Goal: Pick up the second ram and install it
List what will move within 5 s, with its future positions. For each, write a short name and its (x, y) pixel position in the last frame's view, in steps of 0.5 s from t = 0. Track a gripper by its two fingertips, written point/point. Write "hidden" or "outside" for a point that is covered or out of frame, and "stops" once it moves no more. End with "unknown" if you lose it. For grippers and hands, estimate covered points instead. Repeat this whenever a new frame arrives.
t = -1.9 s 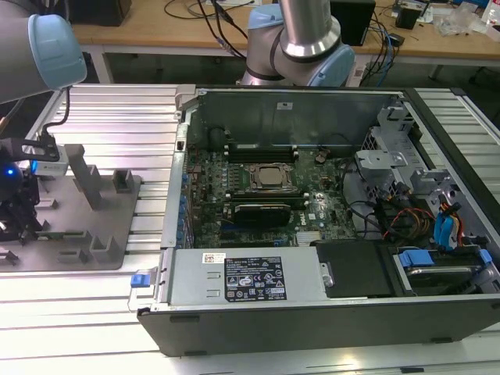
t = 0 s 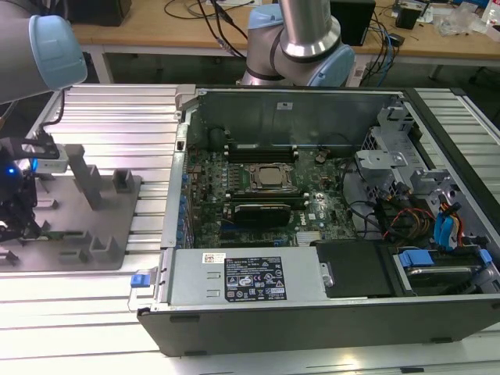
green RAM stick: (43, 236) (43, 236) (42, 235) (42, 235) (42, 235) (40, 233) (37, 230) (32, 225) (26, 217) (19, 208) (12, 201)
gripper: (21, 252)/(21, 252) (21, 252)/(21, 252) (21, 252)/(21, 252) (20, 252)/(20, 252) (20, 252)/(20, 252) (19, 250)/(19, 250) (16, 247)/(16, 247) (12, 242)/(12, 242) (5, 235)/(5, 235) outside outside

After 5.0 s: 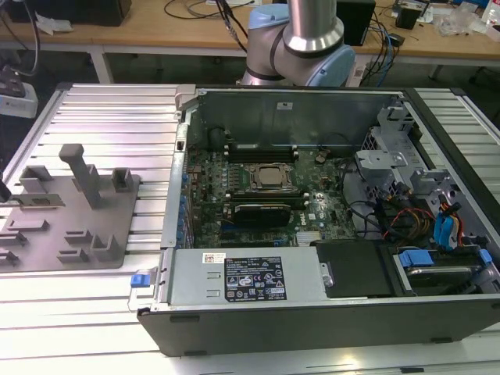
green RAM stick: (12, 201) (5, 191) (1, 183) (0, 178) (0, 172) (0, 166) (0, 160) (0, 153) (0, 146) (0, 141) (0, 138)

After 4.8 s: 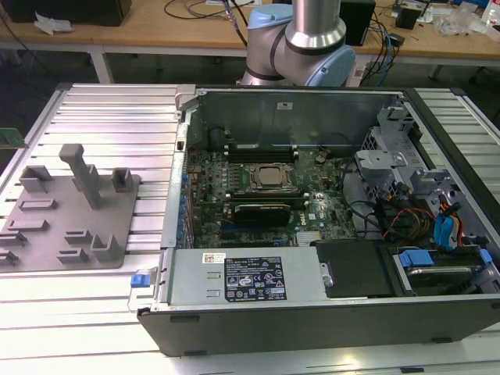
green RAM stick: (0, 138) (0, 137) (0, 136) (0, 136) (3, 136) (11, 136) (21, 136) (38, 135) (54, 135) (75, 135) (97, 135)
gripper: outside outside outside outside outside outside outside (15, 148)/(15, 148) (34, 148)/(34, 148) (52, 148)/(52, 148) (77, 148)/(77, 148)

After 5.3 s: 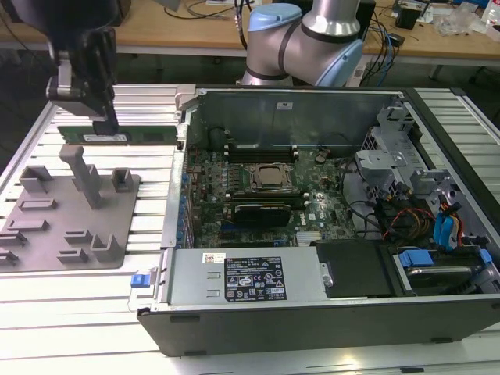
green RAM stick: (118, 135) (135, 135) (161, 136) (198, 136) (231, 136) (256, 136) (276, 138) (289, 141) (292, 145) (290, 150) (287, 156)
gripper: (93, 148)/(93, 148) (119, 148)/(119, 148) (146, 148)/(146, 148) (171, 148)/(171, 148) (213, 147)/(213, 147) (240, 147)/(240, 147) (264, 148)/(264, 148) (281, 152)/(281, 152) (281, 153)/(281, 153) (279, 160)/(279, 160) (277, 165)/(277, 165)

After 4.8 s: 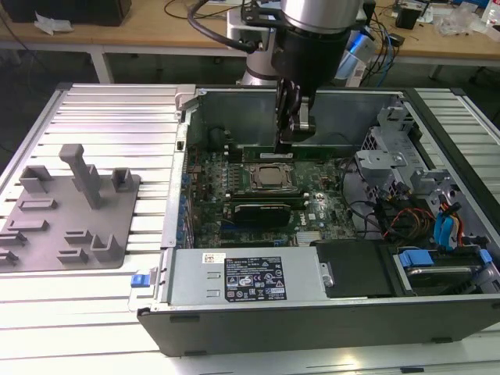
green RAM stick: (287, 155) (286, 157) (285, 160) (284, 162) (283, 166) (282, 169) (282, 169) (281, 170) (281, 171) (280, 172) (280, 176)
gripper: (277, 163)/(277, 163) (276, 166)/(276, 166) (275, 168)/(275, 168) (274, 172)/(274, 172) (273, 175)/(273, 175) (272, 178)/(272, 178) (271, 180)/(271, 180) stops

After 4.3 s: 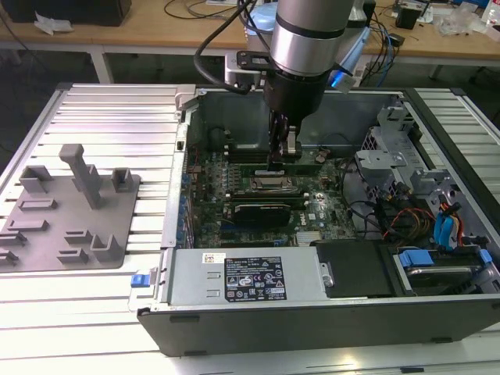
green RAM stick: (280, 171) (280, 174) (279, 178) (279, 181) (278, 183) (277, 183) (276, 184) stops
gripper: (269, 181)/(269, 181) (269, 181)/(269, 181) (269, 184)/(269, 184) (268, 190)/(268, 190) (268, 194)/(268, 194) (267, 194)/(267, 194) (266, 194)/(266, 194) stops

